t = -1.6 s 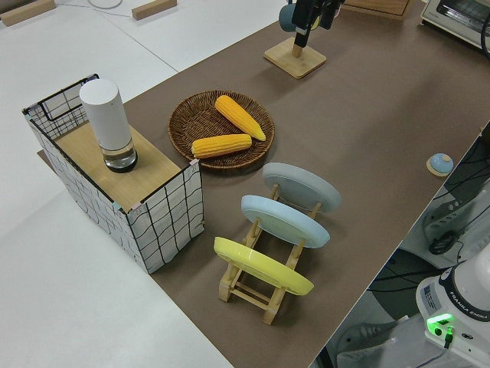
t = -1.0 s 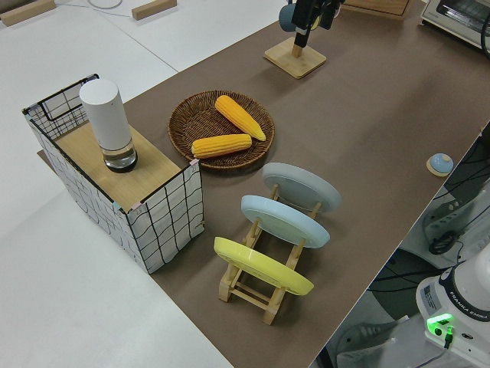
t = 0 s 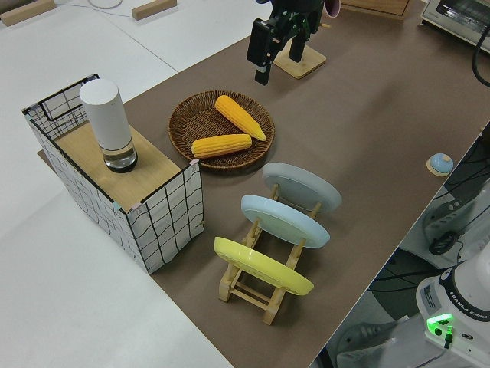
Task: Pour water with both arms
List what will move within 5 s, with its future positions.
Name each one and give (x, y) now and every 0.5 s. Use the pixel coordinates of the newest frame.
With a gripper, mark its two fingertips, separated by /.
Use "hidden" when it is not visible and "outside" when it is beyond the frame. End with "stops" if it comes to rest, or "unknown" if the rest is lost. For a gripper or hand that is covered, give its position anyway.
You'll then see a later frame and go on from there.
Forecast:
white and clear water bottle: (109, 126) (109, 126) (109, 126) (109, 126) (109, 126) (109, 126) (109, 126) (108, 126) (108, 125) (107, 125) (110, 113)
left gripper: (261, 83)/(295, 61) (213, 103)/(248, 79) (166, 124)/(200, 98) (120, 143)/(155, 116) (102, 145)/(138, 117) (91, 145)/(127, 117) (88, 144)/(124, 115) (86, 143)/(122, 115) (86, 143)/(119, 117) (86, 143)/(117, 119) (89, 130)/(119, 108)

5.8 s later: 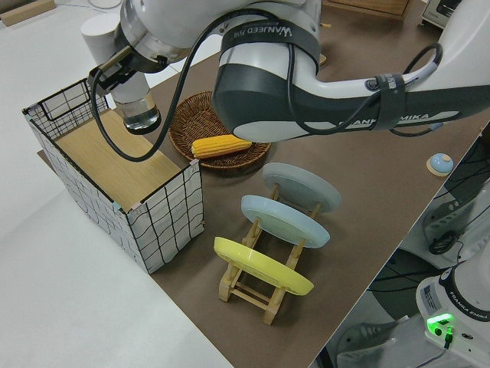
white and clear water bottle: (121, 75) (183, 55) (245, 35) (268, 43) (291, 50) (293, 54) (299, 60) (310, 69) (338, 74) (363, 80) (372, 94)
pink mug: hidden hidden (387, 44) (368, 71) (350, 98) (343, 110) stops
left gripper: (96, 91)/(128, 69) (163, 70)/(192, 49) (230, 48)/(256, 30) (254, 56)/(279, 38) (277, 63)/(301, 46) (279, 67)/(303, 49) (286, 73)/(309, 55) (297, 80)/(319, 63) (325, 84)/(345, 67) (351, 88)/(370, 72) (359, 102)/(379, 86)
right gripper: outside outside (400, 35)/(406, 37) (382, 63)/(387, 63) (365, 90)/(369, 89) (356, 103)/(365, 101) (354, 88)/(370, 88) (355, 62)/(379, 65) outside outside outside

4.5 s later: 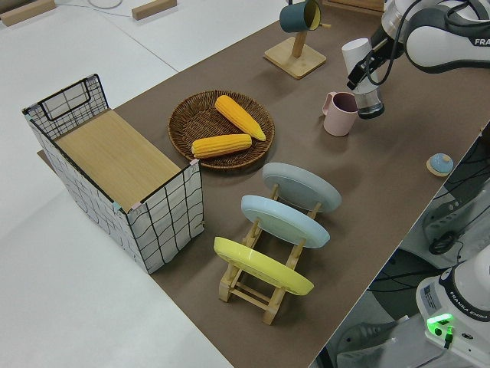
white and clear water bottle: (363, 79) (372, 93) (379, 105) (380, 105) (380, 104) (380, 104) (380, 105) (381, 105) (382, 104) (382, 101) (382, 99)
left gripper: (351, 87)/(370, 71) (359, 101)/(378, 85) (366, 113)/(385, 97) (367, 113)/(386, 96) (368, 113)/(386, 95) (368, 114)/(387, 95) (367, 114)/(386, 95) (369, 114)/(387, 95) (371, 113)/(388, 94) (371, 111)/(388, 92) (371, 108)/(388, 89)

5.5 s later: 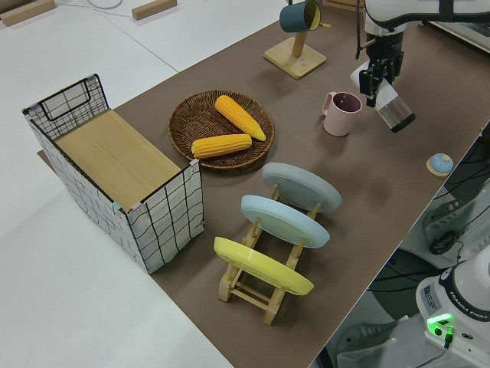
white and clear water bottle: (382, 96) (377, 98) (372, 100) (359, 97) (317, 71) (275, 44) (221, 36) (175, 53) (148, 78) (120, 104) (111, 115)
left gripper: (371, 106)/(388, 87) (365, 108)/(384, 89) (360, 110)/(379, 92) (347, 107)/(367, 89) (304, 83)/(327, 65) (261, 60)/(286, 41) (205, 50)/(232, 30) (156, 65)/(185, 44) (128, 93)/(158, 72) (101, 122)/(131, 99) (90, 133)/(120, 110)

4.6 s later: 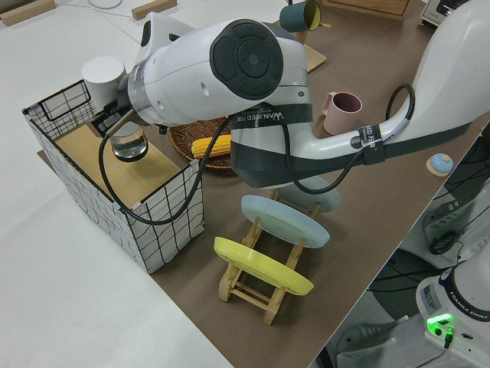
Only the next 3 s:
white and clear water bottle: (115, 109) (110, 117) (105, 125) (105, 128) stops
left gripper: (96, 127)/(126, 105) (89, 134)/(119, 112) (82, 141)/(113, 119) (79, 144)/(113, 119) (76, 146)/(114, 117) (112, 138)/(149, 109) (149, 129)/(184, 100)

